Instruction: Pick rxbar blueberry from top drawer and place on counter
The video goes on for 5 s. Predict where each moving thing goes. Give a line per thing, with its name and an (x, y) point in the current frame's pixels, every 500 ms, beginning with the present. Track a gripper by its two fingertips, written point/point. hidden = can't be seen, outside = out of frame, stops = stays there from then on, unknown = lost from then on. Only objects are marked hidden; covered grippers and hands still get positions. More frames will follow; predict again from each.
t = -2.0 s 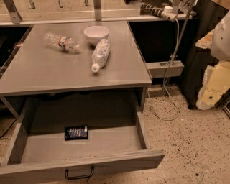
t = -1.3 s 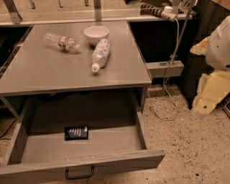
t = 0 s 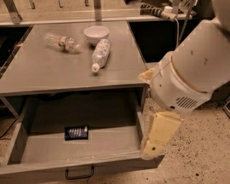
robot gripper with yellow fingers: (146, 157)/(139, 77) (122, 152)/(123, 84) (107, 144)/(112, 87) (99, 145)/(105, 93) (92, 145)/(99, 98) (84, 149)/(92, 102) (77, 153)/(86, 107) (72, 150)/(80, 106) (70, 148)/(79, 105) (69, 147)/(78, 105) (68, 146)/(77, 105)

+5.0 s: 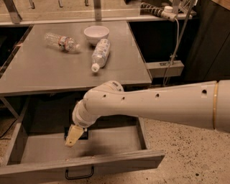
dark blue RXBAR snack bar: (76, 133) (76, 133) (76, 133) (76, 133) (76, 133) (76, 133) (76, 133) (76, 133) (76, 133) (77, 132) (78, 128)
robot gripper with yellow fingers: (68, 146)/(77, 105) (69, 148)/(78, 108) (70, 151)/(79, 112) (70, 154)/(79, 115) (69, 155)/(79, 116) (69, 153)/(78, 118) (69, 148)/(77, 120) (68, 146)/(76, 122) (68, 144)/(75, 123) (70, 138)/(74, 126) (71, 134)/(74, 123)

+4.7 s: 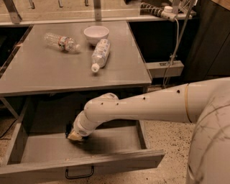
dark blue RXBAR snack bar: (78, 131) (78, 126) (79, 127) (77, 129) (73, 128) (72, 123) (71, 105) (70, 90) (64, 84) (52, 76) (35, 68)
robot gripper with yellow fingers: (70, 138)/(74, 127) (71, 132)/(74, 122) (71, 132)/(74, 122) (68, 135)/(72, 124) (63, 134)/(66, 122) (61, 130)/(65, 118) (60, 111)/(64, 100) (59, 96)/(63, 84) (53, 90)/(57, 78) (42, 83)/(46, 71) (26, 75)/(30, 63)

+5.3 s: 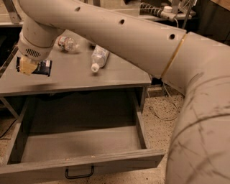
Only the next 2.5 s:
dark blue RXBAR snack bar: (34, 66) (37, 68) (40, 70) (42, 71) (41, 73) (41, 74)
robot gripper with yellow fingers: (25, 73)/(29, 61) (29, 74)/(33, 63) (32, 76)/(36, 65) (34, 77)/(38, 66) (33, 78)/(39, 63) (32, 80)/(40, 61)

